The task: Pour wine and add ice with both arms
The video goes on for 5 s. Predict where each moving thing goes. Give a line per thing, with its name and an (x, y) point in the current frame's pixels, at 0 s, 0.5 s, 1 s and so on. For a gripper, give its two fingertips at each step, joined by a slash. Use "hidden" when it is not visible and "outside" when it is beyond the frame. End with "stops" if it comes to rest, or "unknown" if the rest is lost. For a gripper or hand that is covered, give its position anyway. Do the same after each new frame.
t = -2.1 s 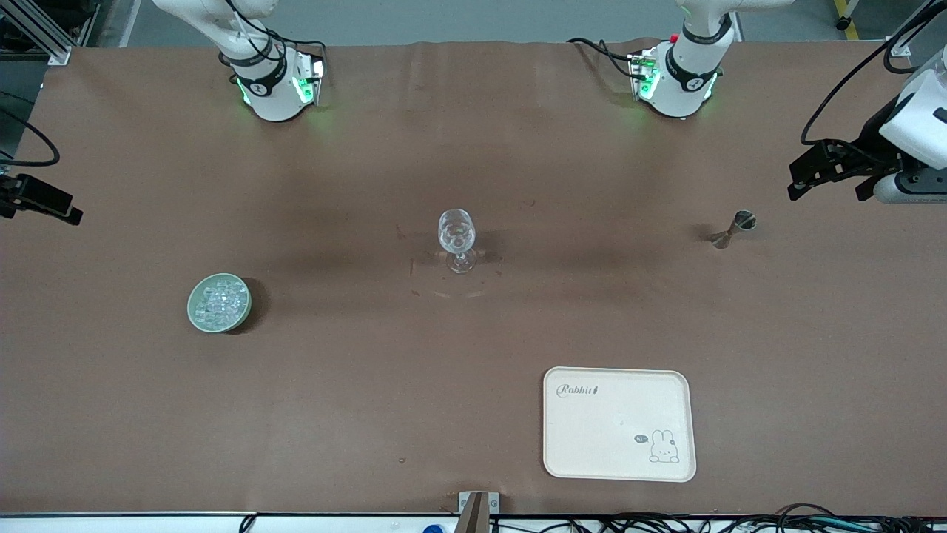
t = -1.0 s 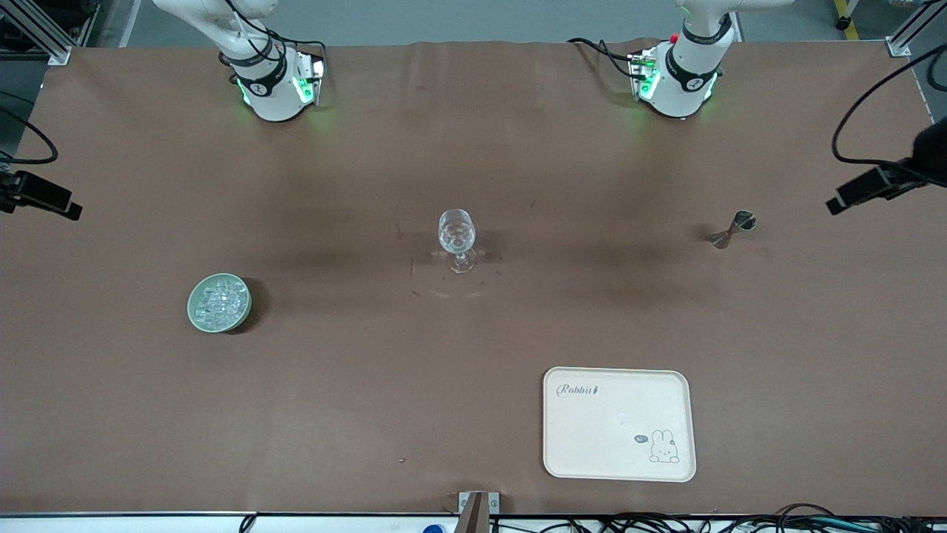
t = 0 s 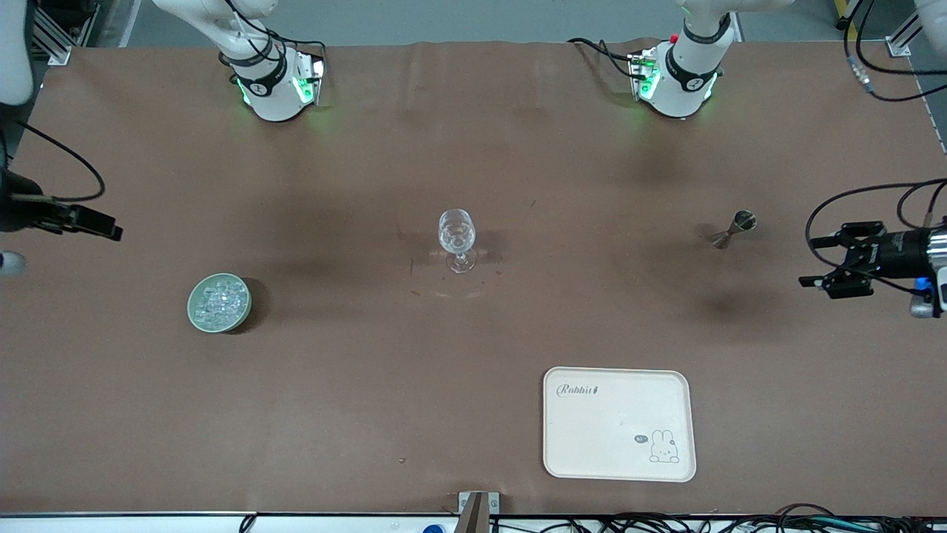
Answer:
metal jigger: (734, 230) (734, 230) (734, 230) (734, 230) (734, 230) (734, 230) (734, 230) (734, 230) (742, 231) (756, 234) (731, 232)
clear ice cube: (223, 298) (223, 298) (223, 298) (223, 298) (223, 298) (223, 298) (223, 298) (195, 292) (152, 266) (103, 228) (73, 203)
robot's left gripper: (802, 280)/(813, 245) (798, 287)/(799, 249) (784, 259)/(774, 224) (756, 248)/(744, 215) (749, 247)/(737, 215) (739, 253)/(726, 222) (736, 251)/(723, 221) (730, 243)/(723, 228) (731, 237)/(727, 229) (750, 244)/(747, 235) (739, 240)/(737, 230)
robot's right gripper: (62, 227)/(115, 233) (125, 265)/(170, 271) (175, 282)/(215, 286) (193, 291)/(223, 294) (204, 295)/(226, 297) (209, 296)/(225, 297) (211, 298)/(221, 299) (187, 296)/(198, 297) (139, 274)/(152, 276) (91, 235)/(106, 236) (55, 194)/(72, 196)

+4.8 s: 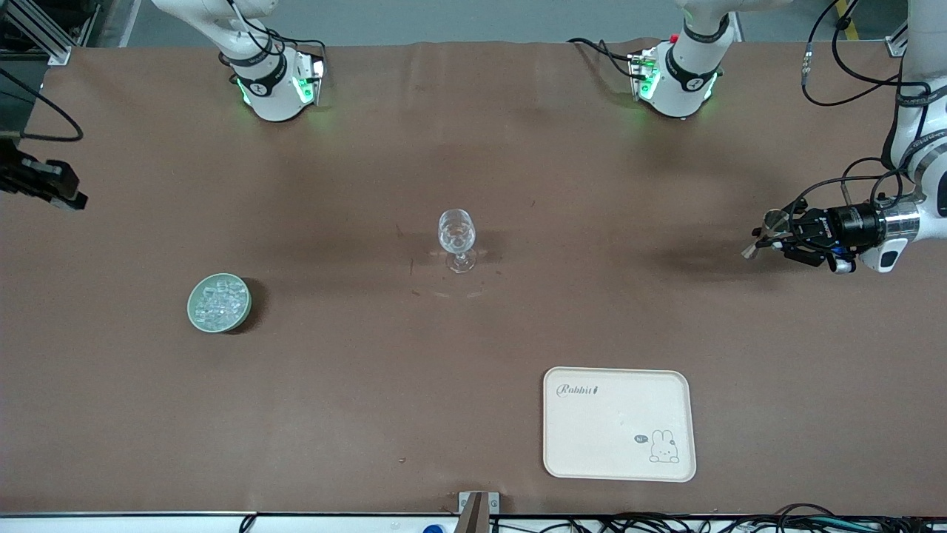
metal jigger: (764, 235) (689, 228) (624, 224) (566, 221) (507, 219) (484, 224) (474, 231) (471, 231) (473, 223) (484, 219) (541, 256)
clear ice cube: (75, 206) (69, 200) (68, 198) (70, 197) (72, 197) (73, 197) (73, 197) (73, 197) (75, 196) (112, 187) (228, 164)
robot's left gripper: (756, 244)/(753, 234) (687, 242)/(686, 232) (613, 223)/(615, 213) (542, 217)/(545, 208) (507, 233)/(509, 223) (485, 238)/(488, 229) (481, 248)/(484, 238) (477, 247)/(480, 239) (479, 237)/(482, 229) (487, 235)/(491, 226) (538, 273)/(539, 262)
robot's right gripper: (68, 203)/(84, 205) (55, 194)/(72, 196) (57, 194)/(74, 195) (58, 194)/(75, 195) (62, 194)/(78, 195) (63, 193)/(80, 195) (63, 193)/(80, 194) (63, 193)/(80, 194) (65, 191)/(81, 192) (103, 182)/(119, 184) (228, 161)/(243, 165)

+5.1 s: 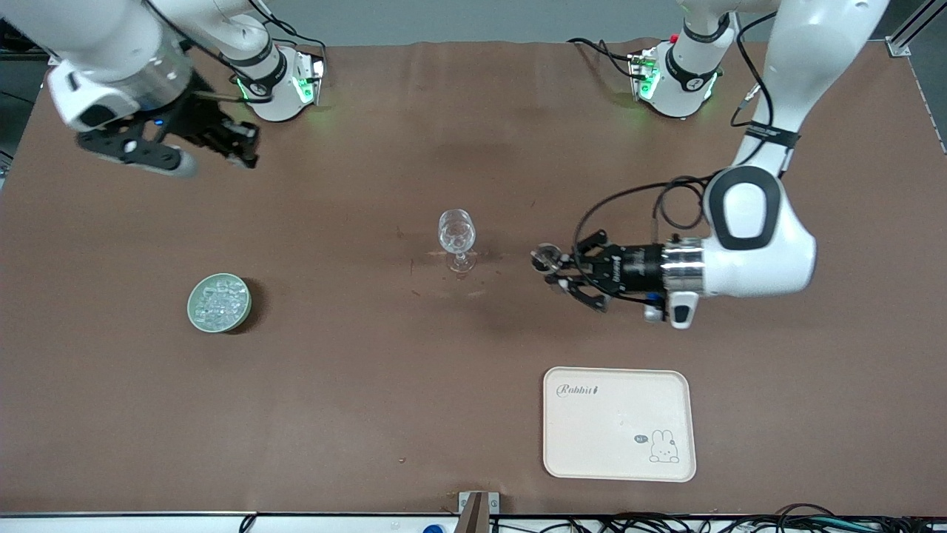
metal jigger: (547, 261) (620, 343) (644, 389) (644, 403) (647, 404) (650, 404) stops
clear ice cube: (241, 161) (376, 161) (440, 190) (457, 213) (458, 223) (459, 229) (459, 231) stops
robot's left gripper: (548, 280)/(548, 269) (613, 351)/(610, 339) (637, 399)/(634, 388) (639, 413)/(634, 403) (640, 415)/(635, 406) (646, 413)/(641, 403) (665, 412)/(650, 386) (724, 386)/(705, 345) (751, 379)/(744, 339) (806, 348)/(817, 329) (825, 301)/(872, 301)
robot's right gripper: (242, 158)/(257, 161) (370, 156)/(384, 160) (427, 187)/(440, 191) (445, 203)/(457, 206) (447, 213)/(459, 216) (449, 216)/(461, 219) (449, 217)/(461, 220) (445, 217)/(463, 222) (442, 217)/(465, 223) (431, 216)/(466, 226) (337, 203)/(387, 218)

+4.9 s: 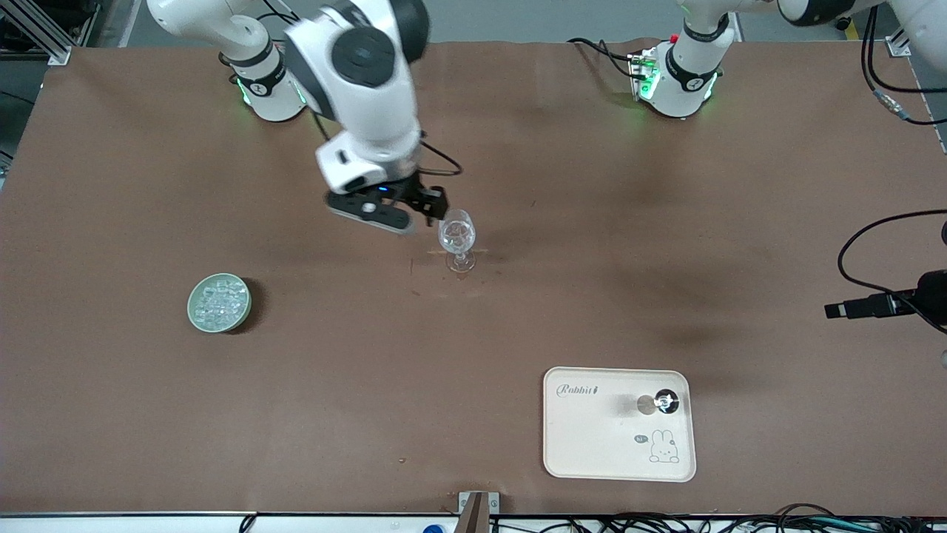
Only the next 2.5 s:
robot's left gripper: (827, 311)/(864, 306) (833, 273)/(893, 275) (799, 216)/(861, 221) (781, 214)/(844, 220) (765, 213)/(825, 216) (763, 212)/(823, 215)
robot's right gripper: (378, 207)/(426, 222) (217, 201)/(272, 216) (65, 176)/(124, 193) (11, 175)/(73, 191) (5, 183)/(70, 193) (1, 183)/(66, 192)

